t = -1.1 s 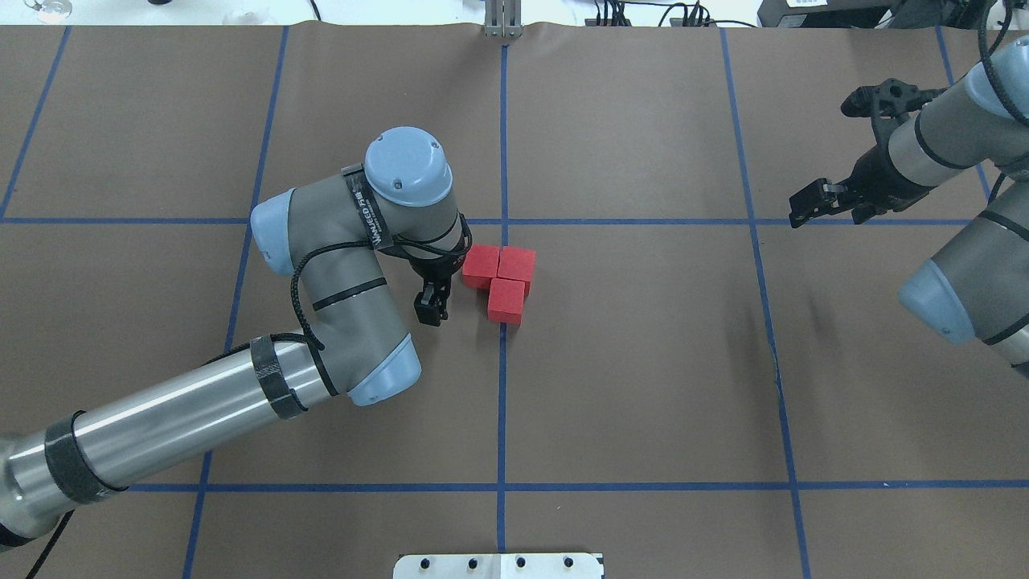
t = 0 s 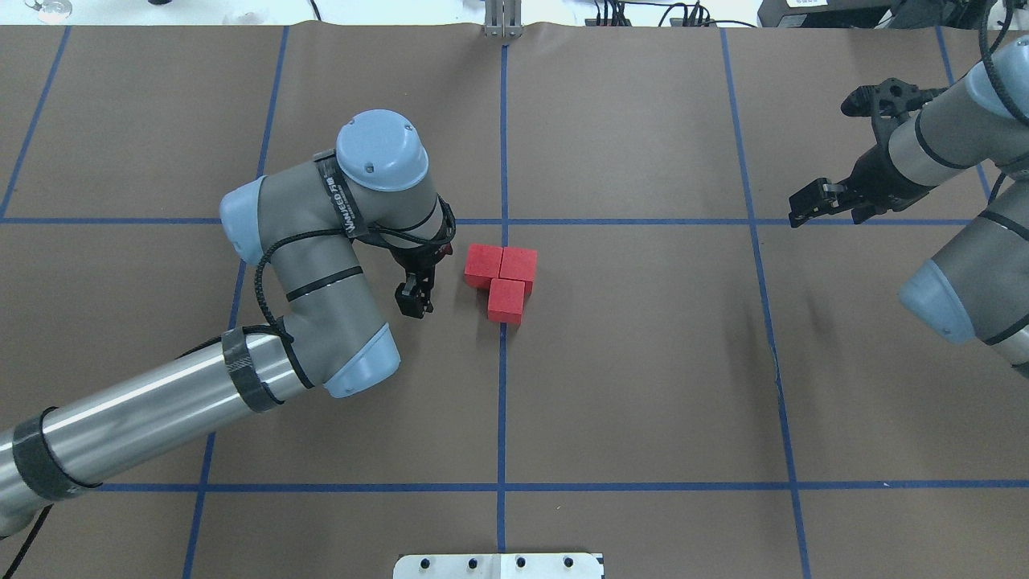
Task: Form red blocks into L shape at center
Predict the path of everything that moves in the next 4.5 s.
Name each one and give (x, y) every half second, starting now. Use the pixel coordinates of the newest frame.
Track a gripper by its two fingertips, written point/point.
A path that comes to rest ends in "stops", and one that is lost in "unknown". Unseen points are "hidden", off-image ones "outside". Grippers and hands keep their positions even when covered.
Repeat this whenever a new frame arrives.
robot's left gripper: (426, 308)/(445, 255) (303, 307)/(339, 253) (74, 281)/(136, 235) outside outside outside outside stops
robot's right gripper: (795, 221)/(853, 217) (797, 219)/(855, 215) (866, 191)/(927, 192) (1012, 197)/outside outside outside stops

